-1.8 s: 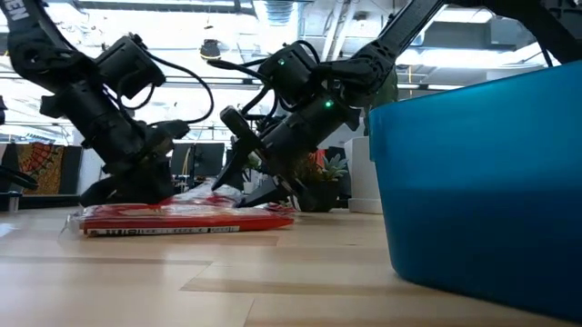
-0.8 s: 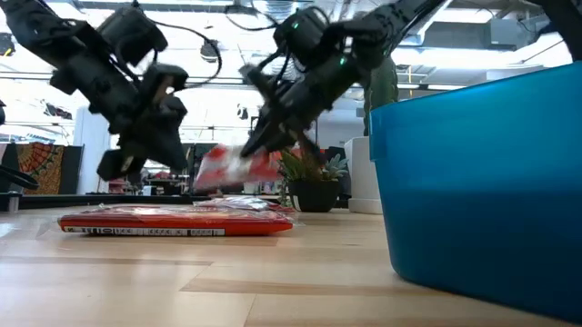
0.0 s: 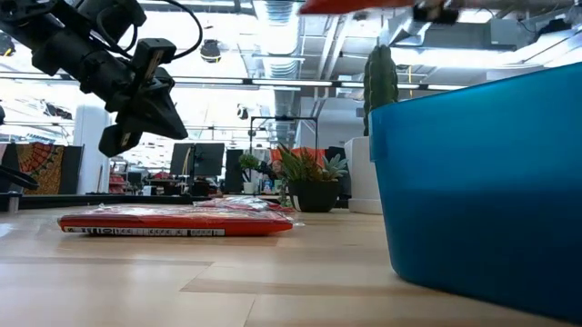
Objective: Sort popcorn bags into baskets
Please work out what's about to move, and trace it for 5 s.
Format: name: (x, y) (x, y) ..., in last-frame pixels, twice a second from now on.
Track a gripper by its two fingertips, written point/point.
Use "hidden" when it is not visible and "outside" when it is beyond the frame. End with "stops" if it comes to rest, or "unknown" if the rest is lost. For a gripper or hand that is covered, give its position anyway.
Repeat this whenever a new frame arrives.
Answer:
red wrapped popcorn bag: (244, 208) (244, 208) (244, 208) (244, 208) (244, 208) (244, 208) (244, 208) (276, 209) (288, 211) (293, 212) (291, 203)
robot's left gripper: (188, 133)/(188, 133) (188, 134)/(188, 134) (188, 135)/(188, 135) (187, 138)/(187, 138) (191, 139)/(191, 139) (200, 148)/(200, 148) (222, 192)/(222, 192) (230, 231)/(230, 231) (226, 236)/(226, 236) (227, 236)/(227, 236) (233, 229)/(233, 229)
robot's right gripper: outside outside outside outside outside (420, 87)/(431, 114) (326, 146)/(341, 160) (320, 155)/(336, 169) (315, 187)/(338, 202) (285, 211)/(307, 227) (292, 212)/(294, 214)

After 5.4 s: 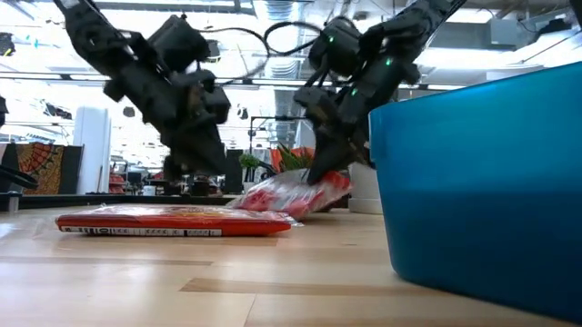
red wrapped popcorn bag: (289, 194) (386, 94) (551, 58) hidden hidden hidden hidden hidden hidden hidden hidden
red wrapped popcorn bag: (173, 221) (173, 221) (173, 221) (173, 221) (173, 221) (173, 221) (173, 221) (173, 221) (175, 221) (182, 220) (195, 207)
robot's left gripper: (231, 169)/(231, 169) (222, 112)/(222, 112) (218, 116)/(218, 116) (220, 115)/(220, 115) (209, 112)/(209, 112) (166, 112)/(166, 112) (152, 127)/(152, 127) (158, 210)/(158, 210) (134, 247)/(134, 247) (170, 237)/(170, 237) (171, 235)/(171, 235)
robot's right gripper: (306, 185)/(306, 186) (399, 86)/(400, 87) outside outside outside (365, 65)/(370, 86) (279, 128)/(283, 146) (235, 153)/(239, 166) (232, 208)/(235, 220) (231, 209)/(232, 223) (234, 214)/(235, 216)

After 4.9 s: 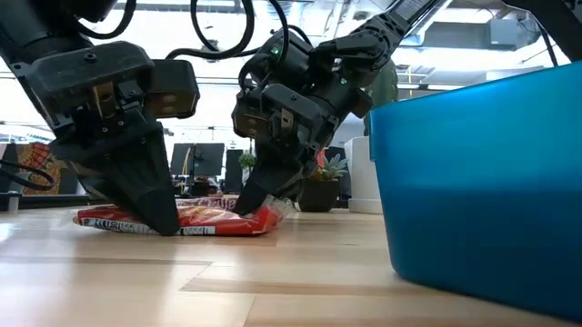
red wrapped popcorn bag: (182, 218) (247, 162) (390, 95) hidden hidden hidden hidden hidden hidden hidden hidden
robot's left gripper: (171, 236)/(171, 236) (193, 174)/(193, 174) (215, 98)/(215, 98) (235, 89)/(235, 89) (237, 88)/(237, 88) (238, 87)/(238, 87) outside outside (155, 5)/(154, 4) (150, 67)/(150, 67) (150, 71)/(150, 71)
robot's right gripper: (233, 217)/(234, 219) (272, 150)/(273, 151) (417, 78)/(417, 81) outside outside outside outside outside outside/(498, 5) (480, 58)/(462, 82) (467, 74)/(454, 94)

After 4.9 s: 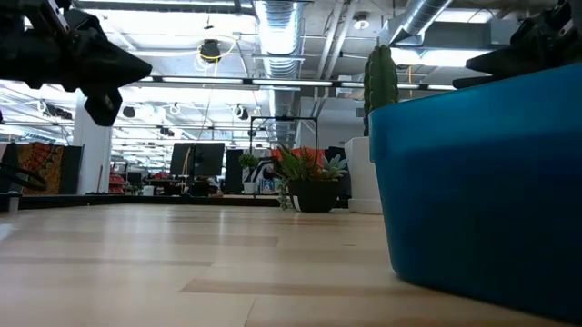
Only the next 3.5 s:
robot's left gripper: (150, 68)/(150, 67) (146, 97)/(145, 97) stops

